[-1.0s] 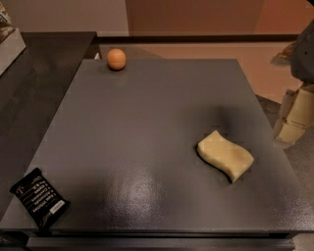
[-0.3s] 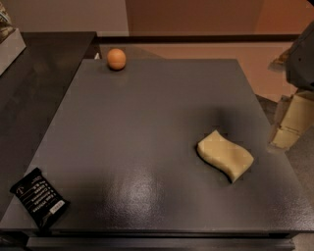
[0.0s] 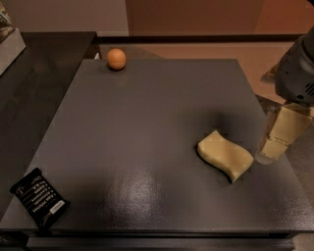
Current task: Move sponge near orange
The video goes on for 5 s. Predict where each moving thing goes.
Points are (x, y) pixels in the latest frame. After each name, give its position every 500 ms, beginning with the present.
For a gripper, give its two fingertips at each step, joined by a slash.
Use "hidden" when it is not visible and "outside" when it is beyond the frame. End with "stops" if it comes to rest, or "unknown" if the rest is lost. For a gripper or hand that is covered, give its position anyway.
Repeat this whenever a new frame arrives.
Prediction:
yellow sponge: (225, 155) (225, 155) (225, 155) (225, 155) (225, 155) (224, 157) (224, 156) (223, 151) (216, 136) (213, 135) (206, 131)
robot gripper: (263, 160)/(263, 79) (246, 175)/(251, 96) (235, 184)/(242, 108) (226, 190)/(235, 117) (222, 190)/(230, 126) (221, 181)/(227, 138) (221, 176)/(227, 143) (220, 169)/(225, 138) (213, 153)/(219, 124) (210, 152)/(216, 123) (203, 147)/(210, 119)

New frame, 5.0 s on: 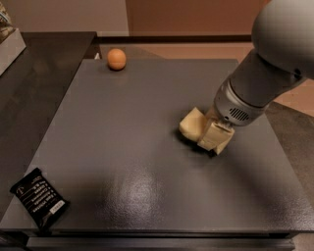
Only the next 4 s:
yellow sponge: (206, 131) (193, 115) (180, 100) (172, 91) (164, 83) (157, 76) (150, 73) (145, 70) (143, 68)
robot gripper: (203, 147)/(210, 119) (189, 130)/(197, 104) (175, 112)/(184, 90) (168, 103)/(175, 82) (160, 94)/(168, 74) (153, 87)/(160, 68) (147, 84)/(154, 65) (143, 80)/(149, 62) (140, 78)/(147, 59)

